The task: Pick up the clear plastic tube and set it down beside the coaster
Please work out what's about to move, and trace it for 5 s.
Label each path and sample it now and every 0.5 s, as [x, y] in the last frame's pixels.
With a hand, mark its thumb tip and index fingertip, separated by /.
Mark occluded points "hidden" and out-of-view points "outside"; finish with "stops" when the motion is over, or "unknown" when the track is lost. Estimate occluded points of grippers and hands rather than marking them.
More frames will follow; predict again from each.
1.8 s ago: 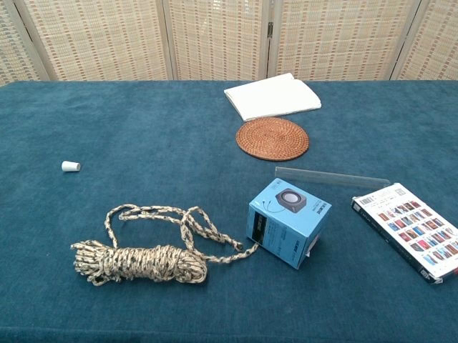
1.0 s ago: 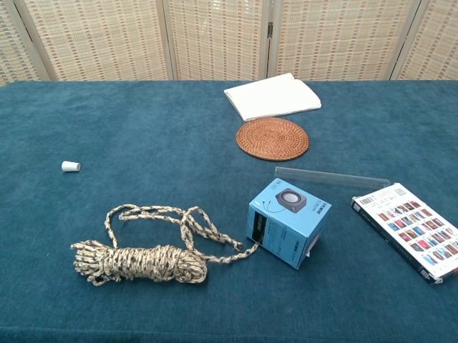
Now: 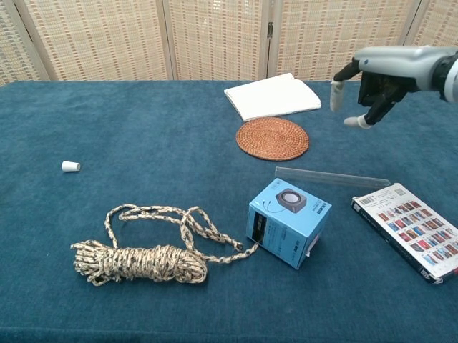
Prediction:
clear plastic tube: [333, 178] [333, 178] [333, 178] [333, 178] [333, 178] [333, 178] [334, 170] [340, 154] [365, 120] [393, 107] [395, 113]
left robot hand: outside outside outside outside outside outside outside outside outside [25, 137]/[53, 114] [36, 158]/[51, 158]
right robot hand: [346, 122]/[335, 109] [321, 166]/[313, 147] [317, 177]/[314, 162] [320, 180]/[317, 166] [321, 184]/[318, 169] [322, 184]/[319, 171] [325, 177]/[322, 164] [332, 160]/[329, 147] [357, 126]/[354, 114] [385, 113]/[380, 100] [386, 119]/[382, 105]

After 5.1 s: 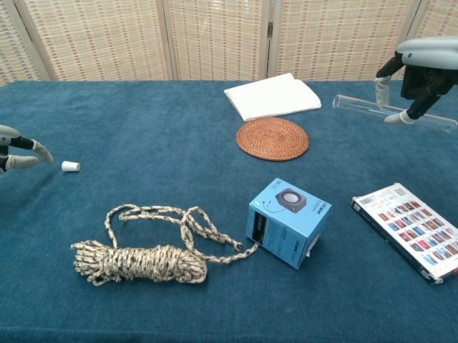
clear plastic tube: [395, 114] [400, 117] [404, 117] [409, 116] [412, 115] [414, 115] [415, 118] [417, 120] stops
small white stopper: [71, 166] [72, 166] [76, 165] [80, 165] stops
left robot hand: [37, 161]/[51, 161] [45, 165]/[57, 166] [58, 159]/[69, 161] [63, 150]/[76, 149] [57, 145]/[80, 123] [57, 147]/[82, 122] [70, 158]/[87, 143] [74, 166]/[89, 154] [79, 166]/[90, 156] [77, 166]/[87, 156] [78, 165]/[85, 156]
right robot hand: [386, 120]/[383, 106] [391, 122]/[387, 108] [394, 123]/[390, 110] [399, 121]/[396, 108] [402, 120]/[399, 107] [404, 122]/[401, 108] [404, 125]/[401, 111] [406, 126]/[403, 113] stops

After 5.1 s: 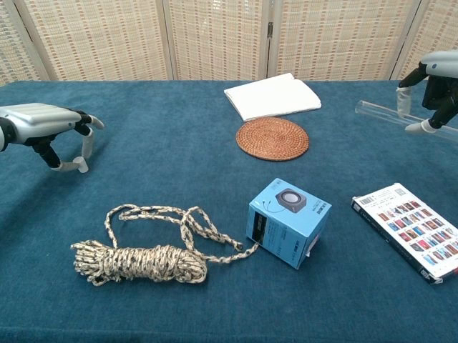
clear plastic tube: [418, 123] [414, 121] [370, 114] [286, 101] [235, 90] [227, 86] [223, 83] [219, 81] [220, 75] [221, 74] [227, 86]
small white stopper: [81, 164] [79, 158] [90, 111] [118, 60] [147, 36] [166, 37] [169, 42] [175, 44] [176, 39] [174, 36] [186, 54]
left robot hand: [78, 165]/[85, 156] [77, 159]/[83, 150] [85, 111]/[90, 103] [111, 60]/[116, 49] [140, 36]/[144, 24] [158, 37]/[163, 26] [164, 43]/[170, 30] [169, 44]/[175, 32] [172, 40]/[176, 27] [169, 37]/[173, 25] [157, 61]/[168, 19]
right robot hand: [406, 129]/[404, 116] [403, 127]/[400, 114] [364, 121]/[361, 107] [284, 110]/[281, 94] [233, 99]/[234, 83] [224, 93]/[225, 78] [220, 91]/[222, 75] [217, 89]/[218, 72] [210, 77]/[214, 62] [206, 73]/[211, 58] [215, 88]/[219, 74]

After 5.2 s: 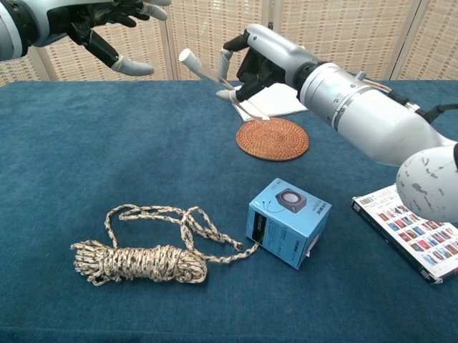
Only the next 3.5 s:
clear plastic tube: [229, 91] [233, 120] [212, 147] [207, 158] [204, 160] [200, 157] stops
small white stopper: [190, 61] [185, 111] [160, 139] [154, 154] [153, 168] [153, 178] stops
left robot hand: [152, 70]/[165, 17] [121, 86]/[135, 36] [110, 93]/[126, 42] [107, 97]/[123, 46] [103, 99]/[119, 49] [84, 103]/[100, 52] [40, 105]/[53, 51] outside
right robot hand: [218, 94]/[222, 80] [220, 125]/[220, 111] [196, 152]/[198, 140] [190, 164]/[192, 152] [190, 167]/[188, 150] [219, 137]/[210, 116] [332, 71]/[320, 75] outside

